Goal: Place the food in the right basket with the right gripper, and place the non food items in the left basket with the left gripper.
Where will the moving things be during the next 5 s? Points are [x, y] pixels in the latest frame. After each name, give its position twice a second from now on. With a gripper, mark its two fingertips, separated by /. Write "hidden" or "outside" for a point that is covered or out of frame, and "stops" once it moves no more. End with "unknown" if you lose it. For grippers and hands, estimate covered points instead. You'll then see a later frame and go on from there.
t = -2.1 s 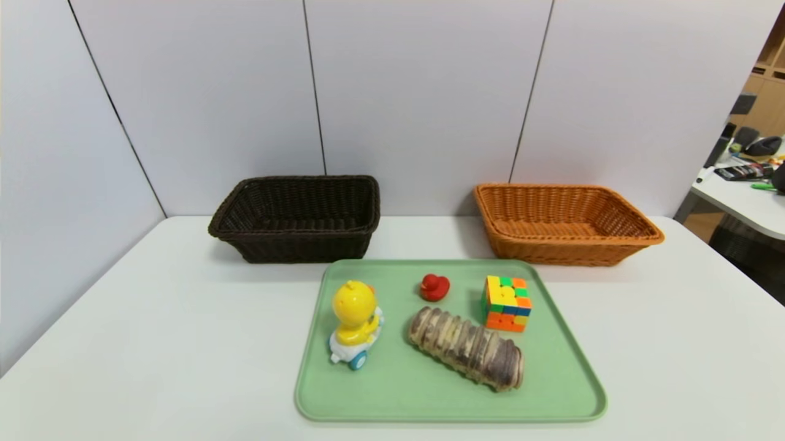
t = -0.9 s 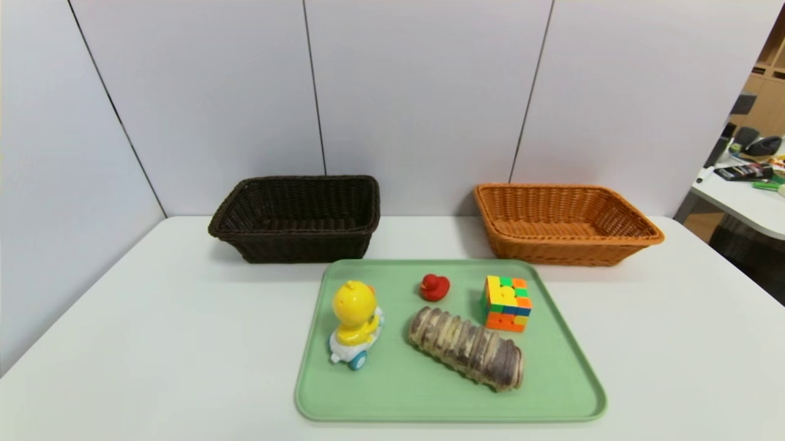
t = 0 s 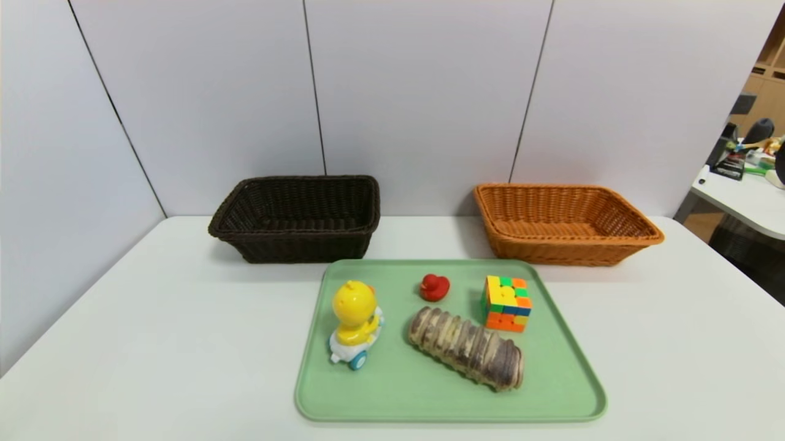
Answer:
robot's left gripper: outside outside/[39, 331] [64, 263]/[133, 282] [131, 282]/[191, 305] [167, 285]/[229, 311] [169, 284]/[230, 311] [169, 286]/[231, 313] stops
robot's right gripper: outside outside [779, 363]/outside [722, 352]/[768, 298] [665, 339]/[703, 285] [580, 312]/[613, 257] [532, 305]/[562, 252] [504, 336]/[537, 283] [464, 356]/[501, 307] [457, 373]/[494, 322] [470, 385]/[499, 329]

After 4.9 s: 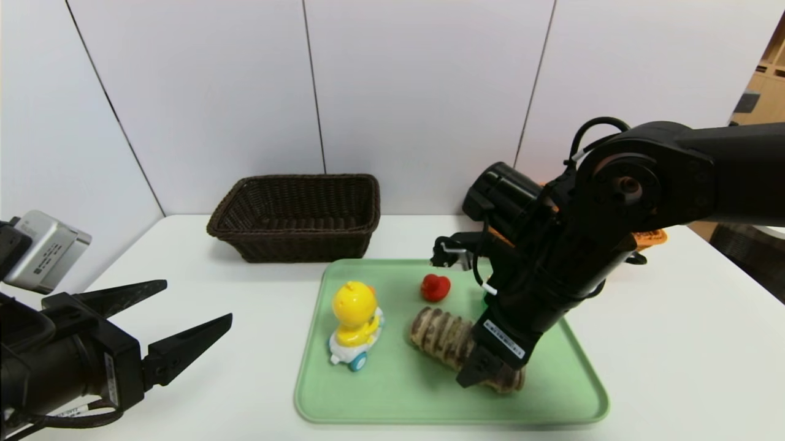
striped bread roll: [466, 348] [466, 348] [466, 348] [466, 348] [466, 348] [469, 347] [476, 343] [483, 339] [490, 319] [496, 274] [501, 212]
robot's left gripper: [166, 288]/[228, 318] [164, 288]/[226, 318] [163, 290]/[225, 320] [163, 290]/[225, 320] [163, 290]/[225, 321] [160, 292]/[222, 323] [158, 290]/[220, 321] [155, 288]/[217, 320] [151, 285]/[214, 317] stops
robot's right gripper: [465, 382]/[498, 329] [477, 385]/[499, 325] [467, 368]/[488, 311] [454, 362]/[476, 308] [450, 371]/[471, 318] [452, 368]/[467, 329] [461, 349]/[462, 345] [471, 343]/[473, 338] [484, 331]/[485, 326] [482, 273]/[484, 268] [465, 179]/[468, 175]

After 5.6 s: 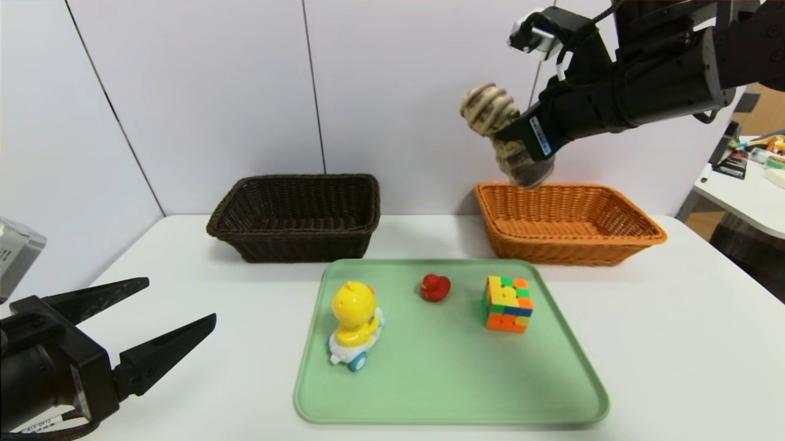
striped bread roll: [508, 136] [541, 133] [558, 141] [561, 152] [560, 169] [559, 186] [558, 198] [557, 208] [554, 215] [555, 223] [558, 226]
robot's right gripper: [503, 133]/[506, 131] [540, 132]/[543, 129] [555, 139]/[557, 137] [560, 150]/[563, 147] [555, 166]/[557, 162] [553, 188]/[554, 185] [566, 200]/[566, 197] [561, 210]/[562, 207] [555, 217]/[555, 213] [554, 231]/[555, 204] [559, 236]/[560, 197]

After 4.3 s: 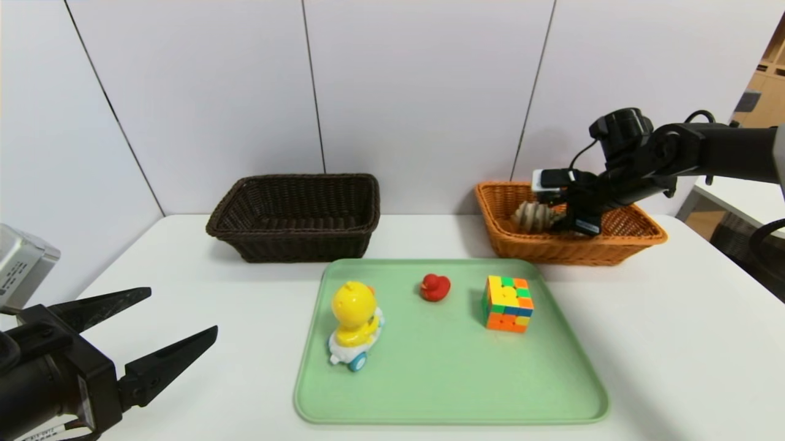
robot's left gripper: [150, 295]/[213, 330] [151, 298]/[213, 333] [150, 296]/[213, 331] [150, 296]/[213, 330] [149, 295]/[212, 329] [147, 292]/[210, 327] [144, 294]/[207, 329] [140, 295]/[203, 332] [132, 297]/[196, 334] [131, 298]/[194, 336] [133, 302]/[196, 341]
robot's right gripper: [554, 227]/[555, 207] [557, 235]/[558, 199] [563, 236]/[564, 194] [567, 234]/[569, 189] [574, 224]/[577, 177] [594, 209]/[599, 158] [628, 188]/[638, 120] [681, 175]/[715, 92] [684, 170]/[736, 111] [653, 216]/[707, 177] [621, 294]/[669, 249]

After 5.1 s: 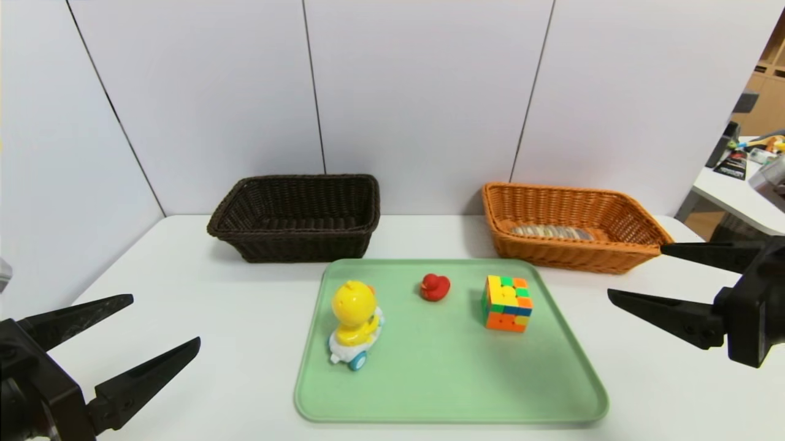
robot's left gripper: [133, 303]/[196, 341] [132, 303]/[196, 341] [133, 305]/[196, 343] [131, 306]/[195, 344] [129, 309]/[192, 348] [128, 311]/[192, 350] stops
robot's right gripper: [614, 298]/[663, 253] [546, 273]/[608, 244] [510, 253]/[579, 239] [497, 264]/[572, 256] [479, 271]/[552, 269] [486, 271]/[557, 271] [492, 282]/[563, 283] [492, 292]/[563, 293] [484, 295]/[553, 296] [482, 298]/[548, 299] [482, 299]/[546, 301]

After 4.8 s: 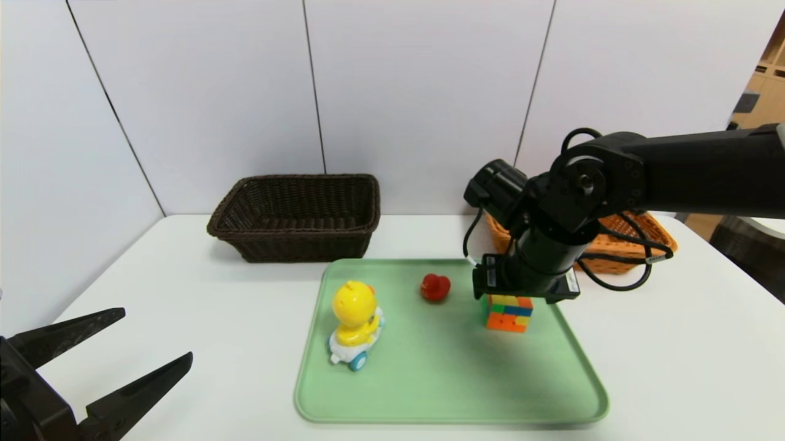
Rubik's cube: [507, 304] [512, 304] [513, 299] [512, 268] [482, 210] [438, 155] [396, 140] [361, 162] [348, 190] [348, 201] [343, 206]
robot's left gripper: [126, 317]/[190, 356] [126, 317]/[190, 357] [126, 318]/[190, 357] [127, 318]/[190, 357] [126, 317]/[190, 356] [126, 317]/[190, 357] [126, 317]/[189, 356] [125, 329]/[189, 369] [124, 336]/[188, 377] [124, 322]/[188, 362] [121, 317]/[186, 356]
robot's right gripper: [483, 297]/[548, 299] [494, 301]/[533, 302] [497, 300]/[531, 300] [498, 271]/[535, 270] [472, 206]/[511, 202] [422, 152]/[459, 144] [381, 142]/[415, 131] [348, 160]/[377, 147] [337, 199]/[362, 185] [342, 200]/[365, 186] [343, 200]/[367, 186]

